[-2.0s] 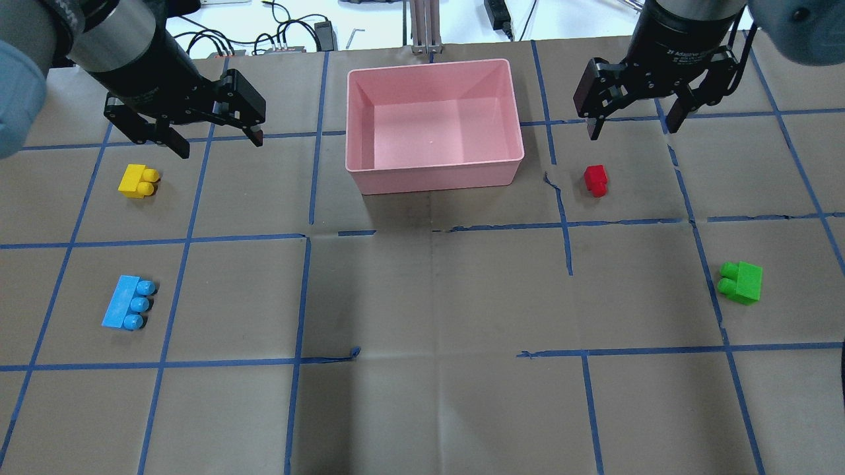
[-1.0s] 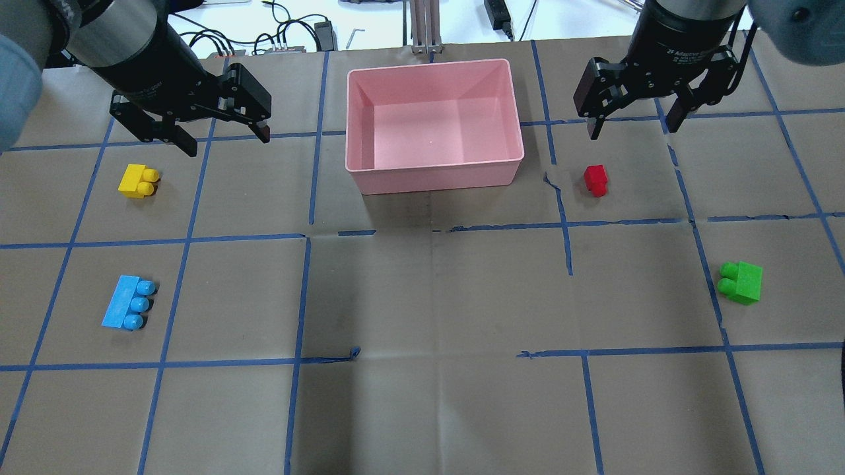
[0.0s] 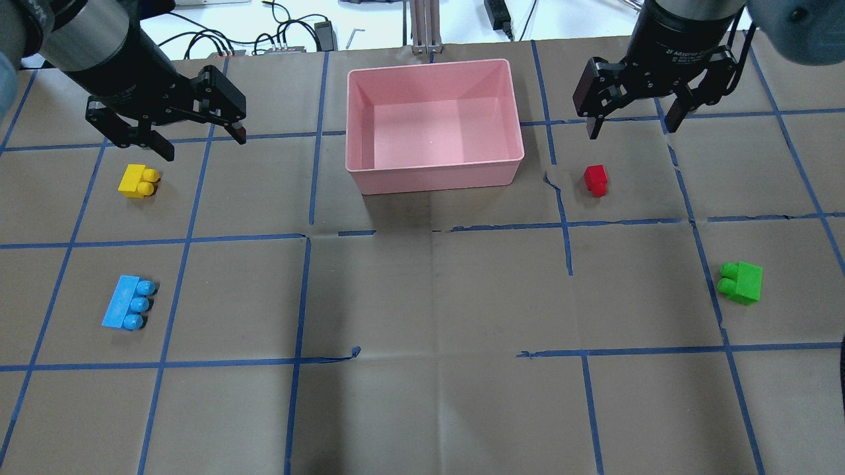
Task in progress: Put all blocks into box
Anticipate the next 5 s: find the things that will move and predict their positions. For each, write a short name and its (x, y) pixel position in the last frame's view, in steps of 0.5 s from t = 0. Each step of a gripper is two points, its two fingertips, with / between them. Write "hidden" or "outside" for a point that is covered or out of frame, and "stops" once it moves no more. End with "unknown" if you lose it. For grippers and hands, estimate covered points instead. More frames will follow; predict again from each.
blue block: (129, 302) (129, 302) (129, 302) (129, 302) (129, 302) (129, 302) (128, 303) (124, 301) (124, 272) (162, 197) (267, 134)
robot's left gripper: (175, 156)/(239, 141) (128, 197)/(185, 191) (75, 232)/(124, 237) (76, 258)/(119, 266) (93, 275)/(134, 282) (113, 286)/(151, 292) (119, 294)/(155, 300) (126, 297)/(152, 301) (117, 274)/(144, 279) (160, 174)/(188, 186) (270, 105)/(297, 119)
robot's right gripper: (593, 134)/(664, 129) (592, 134)/(664, 128) (604, 128)/(676, 124) (648, 120)/(720, 116) (773, 113)/outside (836, 149)/outside (823, 200)/outside (771, 242)/(832, 260) (742, 264)/(797, 282) (726, 262)/(778, 282) (716, 269)/(765, 290)

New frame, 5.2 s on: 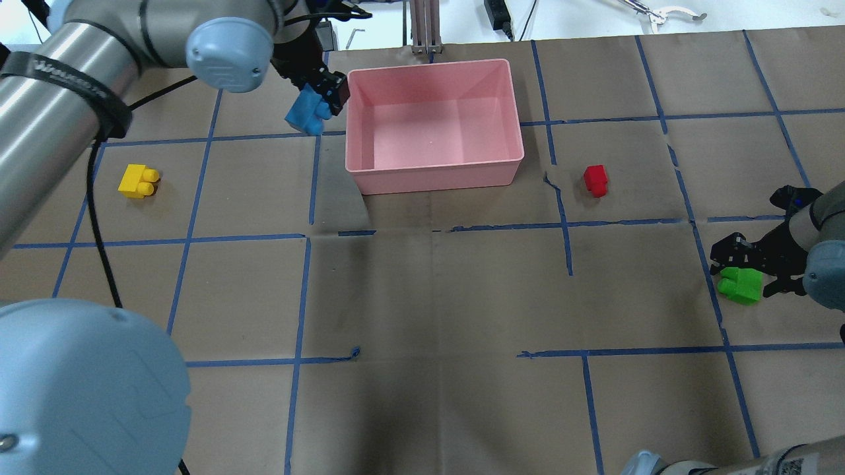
blue block: (312, 107) (374, 117) (388, 128) (395, 141) stops
green block: (741, 281) (741, 281) (741, 281) (743, 282) (759, 259) (768, 186) (691, 141) (569, 125) (480, 122) (487, 145) (488, 145)
robot's left gripper: (311, 95)/(337, 109) (371, 106)/(397, 120) (381, 112)/(408, 127) (359, 92)/(399, 113) (262, 77)/(307, 93) (173, 102)/(214, 118) (118, 136)/(154, 153) (118, 163)/(153, 176) (123, 176)/(157, 187) (126, 185)/(154, 193) (120, 177)/(145, 184)
robot's right gripper: (714, 271)/(763, 292) (716, 269)/(759, 288) (716, 270)/(759, 288) (719, 273)/(753, 288) (732, 256)/(766, 270) (752, 181)/(790, 193) (668, 119)/(707, 125) (513, 99)/(548, 104) (458, 114)/(488, 118) (459, 94)/(504, 103) (532, 67)/(581, 74)

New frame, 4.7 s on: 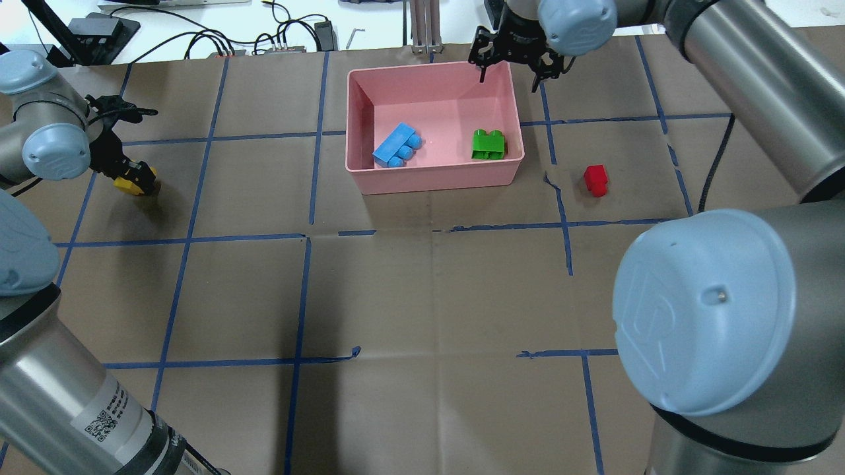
yellow block: (136, 179) (143, 154) (218, 129) (306, 130) (381, 146) (437, 157) (444, 158) (451, 158) stops
red block: (595, 179) (595, 179) (595, 179) (595, 179) (595, 179) (596, 171) (600, 144) (603, 117) (526, 104) (472, 142) (467, 145)
robot's left gripper: (125, 183)/(150, 190) (124, 164)/(150, 173) (208, 124)/(233, 139) (321, 120)/(349, 132) (383, 133)/(411, 143) (374, 123)/(416, 138) (324, 110)/(372, 123) (264, 122)/(318, 132) (227, 130)/(287, 137) (198, 140)/(266, 146) (191, 139)/(260, 145)
robot's right gripper: (486, 80)/(533, 89) (560, 67)/(611, 72) (591, 118)/(641, 122) (584, 170)/(630, 171) (578, 177)/(621, 175) (580, 181)/(617, 179) (592, 173)/(608, 172) (592, 119)/(610, 119) (517, 103)/(535, 105) (467, 118)/(499, 123) (479, 89)/(529, 96)

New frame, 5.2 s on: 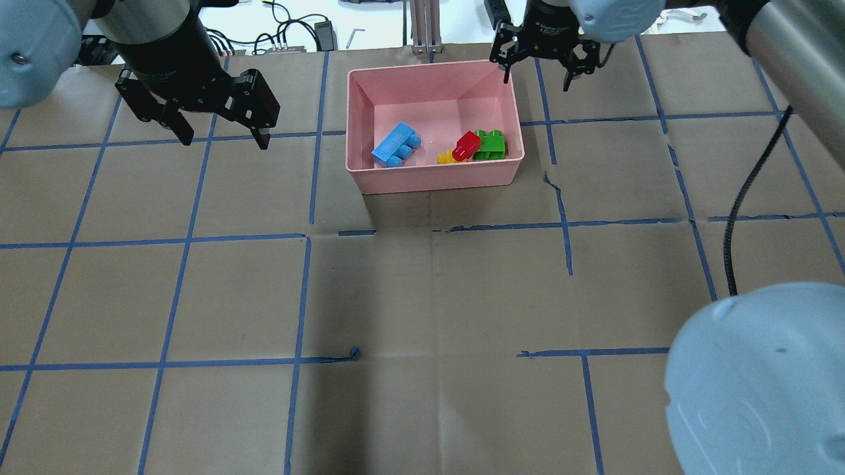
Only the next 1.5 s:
robot's right gripper: (508, 82)/(562, 90) (575, 82)/(639, 93) (583, 121)/(651, 127) (580, 123)/(648, 130)

